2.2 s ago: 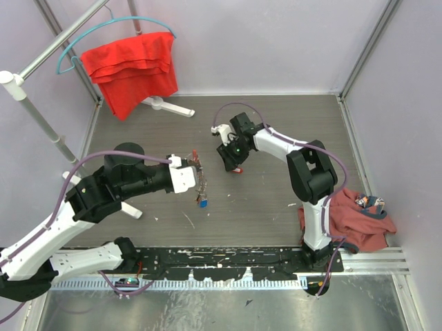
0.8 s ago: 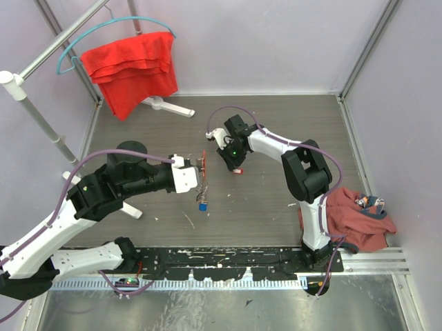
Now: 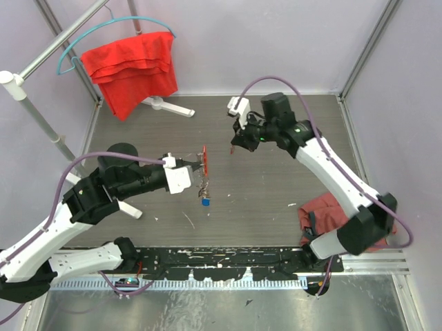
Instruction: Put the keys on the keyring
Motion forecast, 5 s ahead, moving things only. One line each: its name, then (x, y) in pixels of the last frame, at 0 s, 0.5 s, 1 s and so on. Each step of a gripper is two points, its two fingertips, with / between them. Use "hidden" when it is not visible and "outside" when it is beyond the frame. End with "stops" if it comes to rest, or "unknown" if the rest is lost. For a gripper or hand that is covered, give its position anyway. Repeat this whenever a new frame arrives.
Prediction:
metal keyring holder with red handle and keys: (204, 174) (206, 176) (209, 179) (212, 171) (215, 157) (217, 146) (219, 144) (219, 140) (218, 132) (217, 128) (217, 128)
key with red tag: (232, 149) (232, 150) (231, 156) (230, 156) (229, 151) (229, 144) (226, 138) (224, 135) (224, 130) (222, 121) (222, 121)
robot's left gripper: (202, 164)/(202, 164) (205, 163)/(205, 163) (209, 168)/(209, 168) (211, 161)/(211, 161) (216, 143)/(216, 143) (215, 132)/(215, 132) (216, 128)/(216, 128) (216, 126)/(216, 126) (213, 115)/(213, 115) (213, 112)/(213, 112) (212, 111)/(212, 111)
robot's right gripper: (232, 143)/(232, 143) (230, 145)/(230, 145) (230, 148)/(230, 148) (231, 150)/(231, 150) (229, 143)/(229, 143) (230, 133)/(230, 133) (224, 128)/(224, 128) (223, 125)/(223, 125) (222, 119)/(222, 119) (220, 110)/(220, 110) (220, 111)/(220, 111)

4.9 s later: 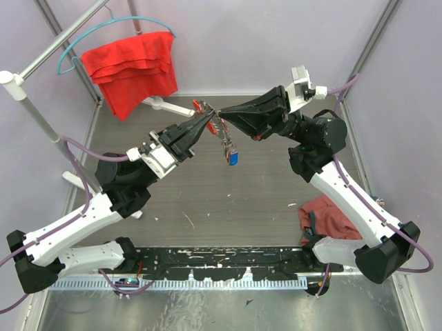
metal keyring holder with red handle and keys: (217, 128) (216, 128) (216, 128) (216, 128) (215, 128) (215, 129) (213, 129) (213, 130) (213, 132) (213, 136) (212, 143)
key with red tag: (222, 121) (223, 123) (223, 123) (222, 122) (221, 121) (221, 121) (220, 121) (220, 120) (220, 120) (220, 125) (221, 138)
robot's left gripper: (212, 111)/(212, 111) (213, 112)/(213, 112) (213, 112)/(213, 112) (213, 112)/(213, 112) (213, 112)/(213, 112) (213, 113)/(213, 113) (213, 113)/(213, 113) (213, 113)/(213, 113) (215, 114)/(215, 114) (214, 117)/(214, 117) (213, 129)/(213, 129)
robot's right gripper: (220, 111)/(220, 111) (217, 111)/(217, 111) (217, 111)/(217, 111) (218, 110)/(218, 109) (218, 108)/(218, 108) (219, 109)/(219, 109) (219, 108)/(219, 108) (219, 107)/(219, 107) (218, 109)/(218, 107) (225, 114)/(228, 106) (233, 130)/(235, 117)

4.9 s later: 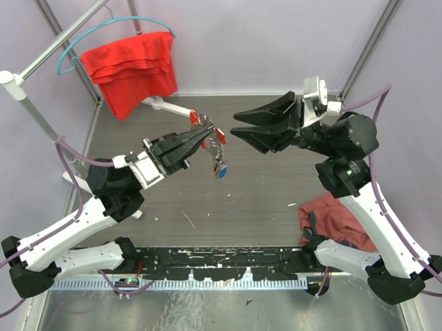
metal keyring holder with red handle and keys: (211, 140) (218, 165) (230, 163) (229, 164) (231, 166) (233, 168) (236, 172) (239, 179) (241, 182) (240, 185) (240, 187)
key with red tag: (220, 135) (224, 157) (236, 164) (237, 164) (236, 163) (235, 162) (239, 164) (244, 172) (245, 179) stops
robot's left gripper: (213, 126)/(213, 126) (217, 145)/(217, 145) (229, 150)/(229, 150) (230, 150)/(230, 150) (230, 151)/(230, 151) (218, 156)/(219, 161) (224, 150)/(227, 160) (229, 155)/(231, 162) (237, 165)/(238, 173) (240, 168)/(240, 175) (241, 171)/(241, 174)
robot's right gripper: (232, 128)/(234, 115) (235, 150)/(234, 137) (234, 154)/(233, 143) (233, 153)/(232, 147) (232, 149)/(232, 149) (235, 149)/(235, 149) (240, 152)/(240, 151) (244, 164)/(244, 163) (245, 169)/(245, 168) (243, 170)/(243, 170) (242, 171)/(242, 171)

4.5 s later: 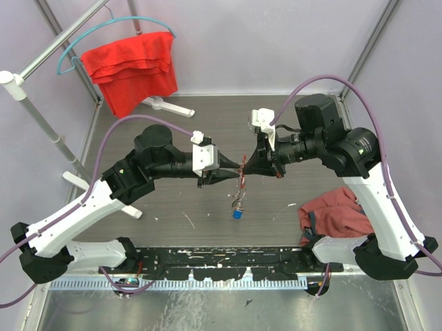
metal keyring holder with red handle and keys: (240, 185) (240, 187) (240, 189) (239, 185) (237, 172) (227, 162) (218, 152) stops
key with red tag: (243, 181) (243, 182) (243, 183) (242, 179) (240, 166) (230, 152) (223, 143) stops
robot's left gripper: (240, 168)/(241, 175) (241, 171)/(241, 174) (241, 173)/(241, 173) (241, 171)/(241, 171) (238, 157)/(238, 157) (225, 144)/(225, 144) (216, 133)/(216, 133) stops
robot's right gripper: (243, 171)/(243, 170) (242, 172)/(242, 172) (242, 172)/(242, 172) (244, 166)/(246, 157) (246, 144)/(253, 139) (245, 132)/(252, 132) (232, 132)/(239, 132) (227, 132)/(232, 131) (226, 136)/(229, 135) (226, 137)/(227, 136) (225, 138)/(226, 137)

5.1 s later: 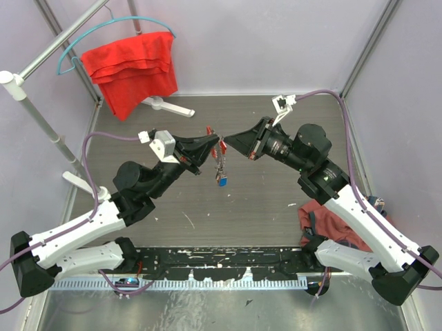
metal keyring holder with red handle and keys: (218, 154) (223, 159) (227, 165) (230, 170) (231, 173) (229, 171) (237, 181) (234, 192) (234, 188) (232, 193) (233, 193)
key with red tag: (223, 146) (226, 148) (231, 157) (234, 161) (235, 164) (231, 165) (239, 172) (237, 183) (235, 182) (235, 184) (236, 186)
robot's left gripper: (218, 135)/(218, 135) (220, 138)/(220, 138) (225, 144)/(225, 144) (228, 149)/(228, 149) (231, 152)/(231, 152) (228, 147)/(231, 155) (227, 153)/(230, 167) (232, 171)/(233, 182) (232, 176)/(232, 180) (234, 179)/(234, 181) (234, 180)/(234, 180)
robot's right gripper: (225, 138)/(226, 138) (229, 142)/(232, 137) (232, 157)/(235, 144) (233, 162)/(235, 147) (231, 158)/(232, 154) (234, 157)/(234, 157) (241, 160)/(241, 160) (237, 175)/(237, 175) (237, 180)/(237, 180) stops

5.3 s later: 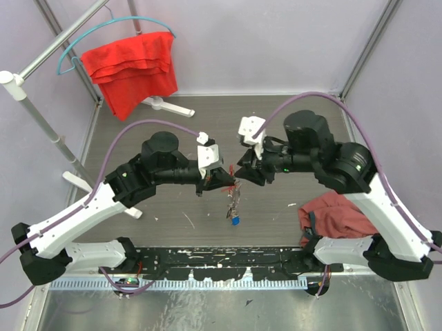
metal keyring holder with red handle and keys: (233, 194) (231, 184) (222, 170) (224, 172) (225, 173) (224, 173) (226, 172) stops
key with red tag: (228, 188) (235, 181) (226, 166) (228, 165) (229, 168) (230, 168) (230, 167) (229, 166) (230, 166) stops
robot's left gripper: (235, 181)/(235, 181) (232, 171)/(232, 171) (220, 158)/(220, 158) (221, 157)/(221, 157) (225, 159)/(225, 159) stops
robot's right gripper: (235, 174)/(238, 164) (245, 157)/(252, 149) (242, 149)/(251, 147) (232, 155)/(237, 149) (228, 160)/(231, 155) (227, 166)/(229, 162) (229, 163)/(231, 160) (231, 163)/(234, 158) (230, 165)/(234, 159) (231, 165)/(232, 163) (234, 162)/(234, 161)

